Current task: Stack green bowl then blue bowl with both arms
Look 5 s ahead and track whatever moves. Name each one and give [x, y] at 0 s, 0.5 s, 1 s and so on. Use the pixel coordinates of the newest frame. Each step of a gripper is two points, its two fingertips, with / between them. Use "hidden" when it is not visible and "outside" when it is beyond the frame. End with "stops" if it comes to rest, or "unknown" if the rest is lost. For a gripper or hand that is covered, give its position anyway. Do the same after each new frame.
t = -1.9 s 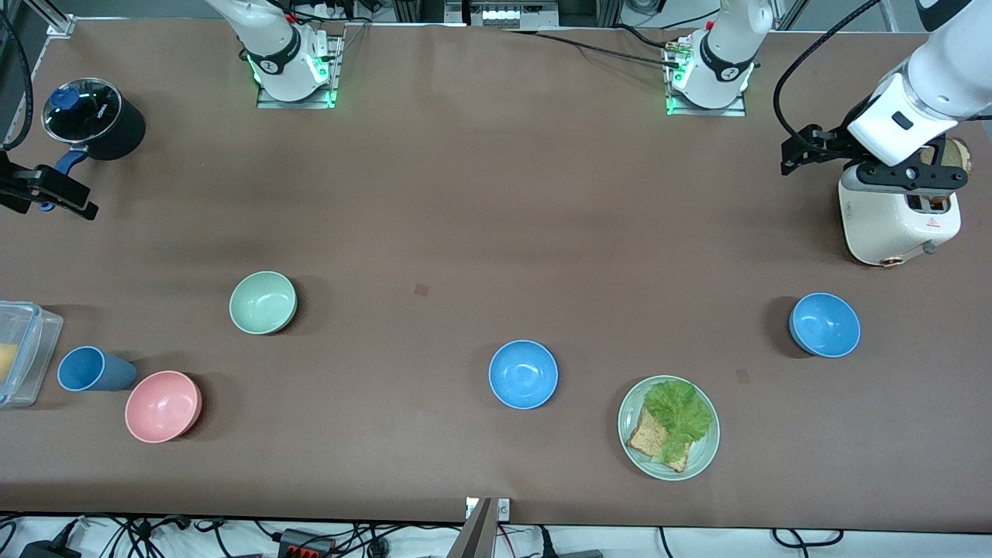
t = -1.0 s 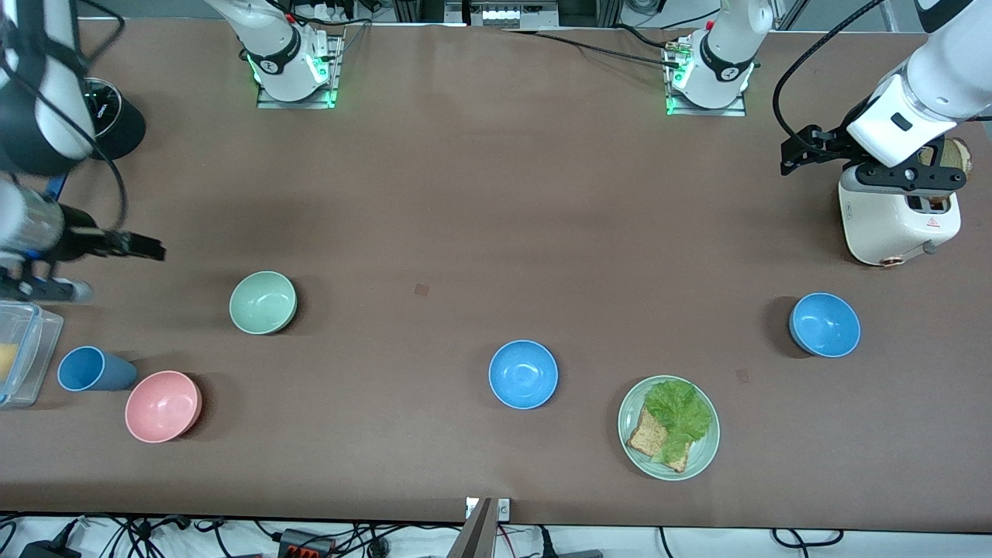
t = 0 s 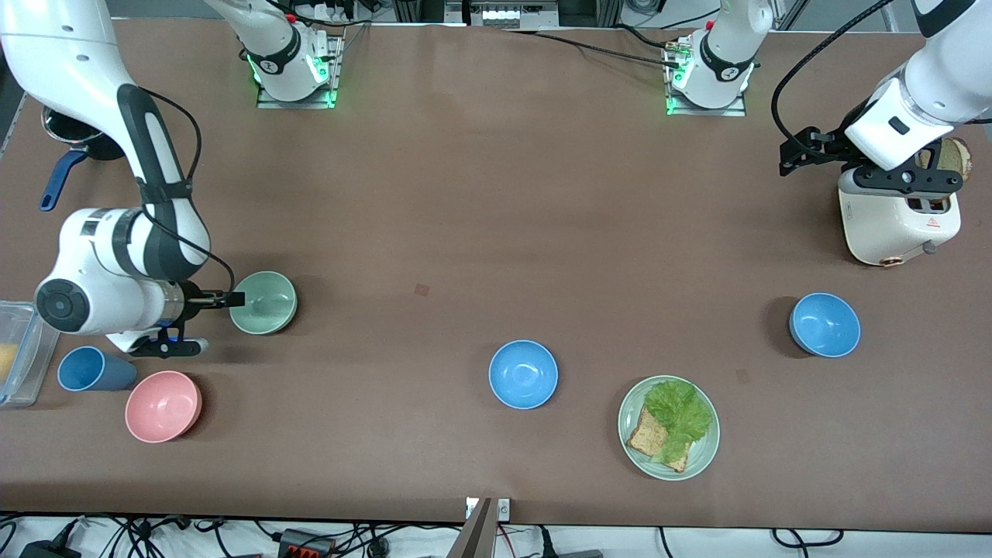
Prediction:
green bowl: [263, 302] [268, 304] [272, 306] [277, 308] [364, 288] [432, 271] [477, 257] [501, 250] stops
robot's left gripper: [783, 171]/[840, 174] [783, 171]/[840, 174] [783, 170]/[840, 174] [784, 170]/[840, 173] [784, 170]/[841, 173] [786, 171]/[843, 173] [790, 169]/[846, 171] [810, 180]/[863, 180] [863, 242]/[910, 249] [861, 295]/[906, 305] [840, 309]/[881, 320]
robot's right gripper: [197, 298]/[239, 298] [216, 301]/[242, 301] [230, 302]/[243, 302] [244, 308]/[245, 308] [333, 298]/[334, 298] [416, 262]/[417, 262] [464, 251]/[465, 251] [455, 254]/[476, 255] [337, 267]/[389, 278] [206, 283]/[258, 300] [149, 286]/[199, 304]

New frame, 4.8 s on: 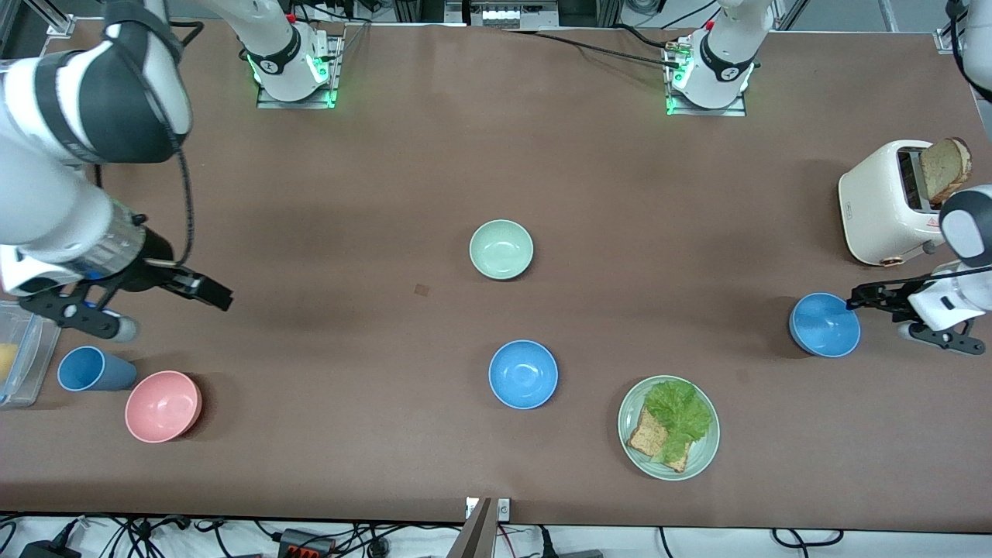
blue bowl: [825, 324] [825, 324] [814, 311] [803, 298] [746, 283] [656, 267] [567, 251] [524, 244] [512, 242] [504, 245] [502, 246]
robot's left gripper: [851, 306]/[894, 318] [829, 307]/[867, 317] [836, 310]/[858, 316] [837, 310]/[839, 310] [801, 284]/[803, 285] [708, 259]/[710, 260] [596, 244]/[599, 244] [544, 234]/[546, 234] [537, 236]/[539, 235] [530, 230]/[532, 230] [524, 241]/[544, 235]
robot's right gripper: [174, 284]/[225, 303] [61, 271]/[114, 286] [21, 251]/[81, 260] [12, 243]/[76, 250] [47, 220]/[106, 226] [57, 214]/[115, 218] [56, 214]/[114, 219] [54, 214]/[113, 219] [49, 213]/[107, 219] [57, 214]/[116, 219] [63, 208]/[121, 212]

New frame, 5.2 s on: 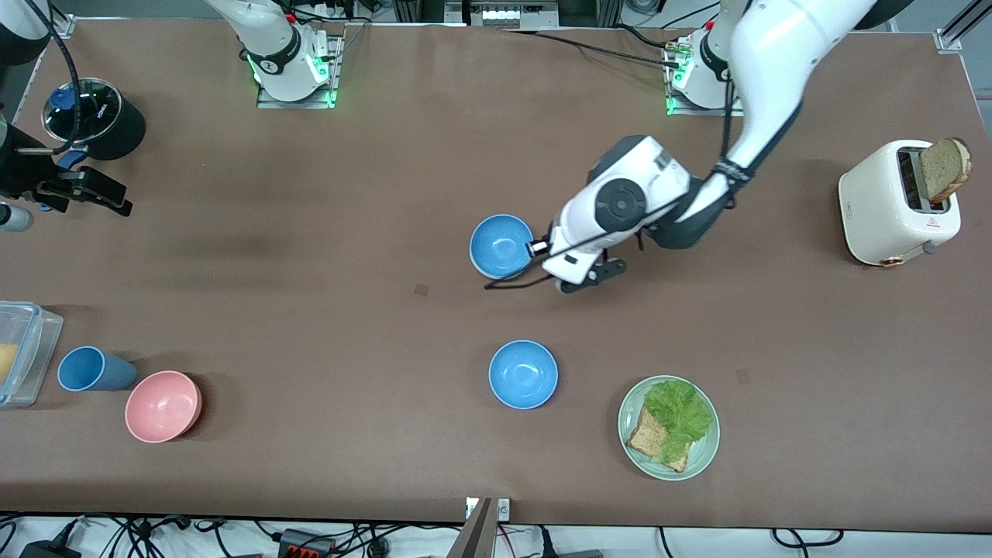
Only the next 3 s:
robot's left gripper: [538, 249]/[559, 241] [605, 261]/[629, 256] [687, 283]/[711, 291] [738, 284]/[772, 308] [779, 265]/[830, 292] [805, 229]/[866, 246] [813, 201]/[868, 211]

